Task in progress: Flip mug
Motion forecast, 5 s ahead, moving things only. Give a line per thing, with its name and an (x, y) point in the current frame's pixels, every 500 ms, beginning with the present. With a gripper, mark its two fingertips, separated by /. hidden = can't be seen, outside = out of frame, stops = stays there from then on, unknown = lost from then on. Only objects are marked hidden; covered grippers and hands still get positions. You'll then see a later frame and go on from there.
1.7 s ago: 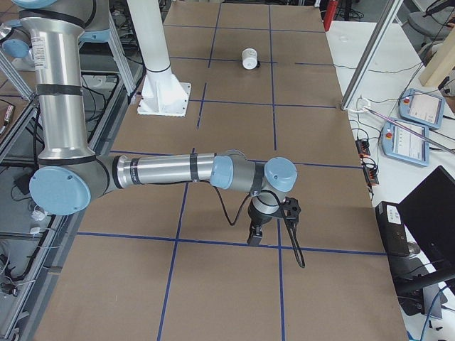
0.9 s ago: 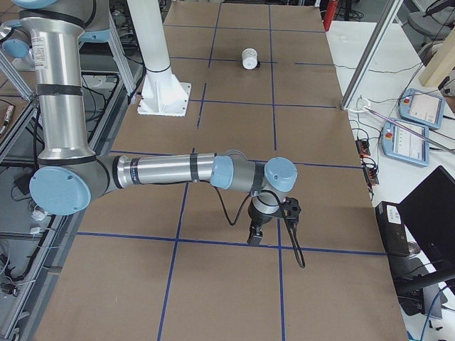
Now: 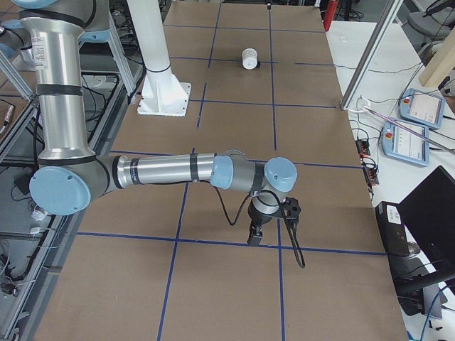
robot's left gripper: (267, 8)/(266, 12) (258, 19)/(258, 20) (250, 28)/(252, 27) (250, 34)/(253, 30) (251, 44)/(253, 39) (249, 52)/(251, 47) (245, 57)/(247, 52) (244, 59)/(245, 55) (244, 59)/(245, 57) stops

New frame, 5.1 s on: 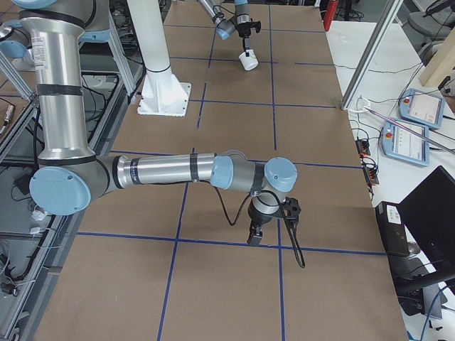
white mug with black handle: (248, 60) (250, 59) (254, 62) (259, 65) (264, 67) (262, 76) (257, 82) (252, 89) (250, 92) stops
robot's left gripper: (245, 60)/(245, 59) (246, 59)/(246, 59) (252, 60)/(252, 59) (259, 64)/(260, 64) (260, 70)/(260, 70) (257, 80)/(257, 80) (253, 89)/(253, 89) (247, 94)/(247, 95) (242, 98)/(241, 99) stops

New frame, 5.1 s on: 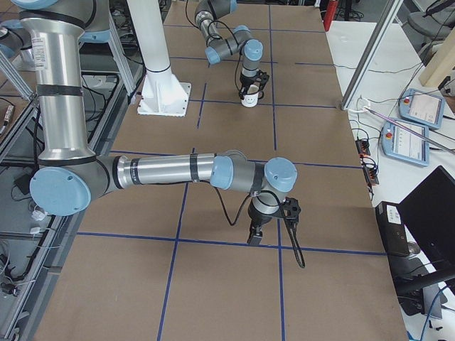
robot's left gripper: (242, 97)/(240, 100) (243, 90)/(237, 100) (249, 79)/(242, 89) (265, 59)/(259, 69) (277, 44)/(270, 53) (281, 30)/(274, 38) (279, 18)/(274, 25) (270, 6)/(266, 13) outside/(258, 4) outside/(255, 1) outside/(253, 1)

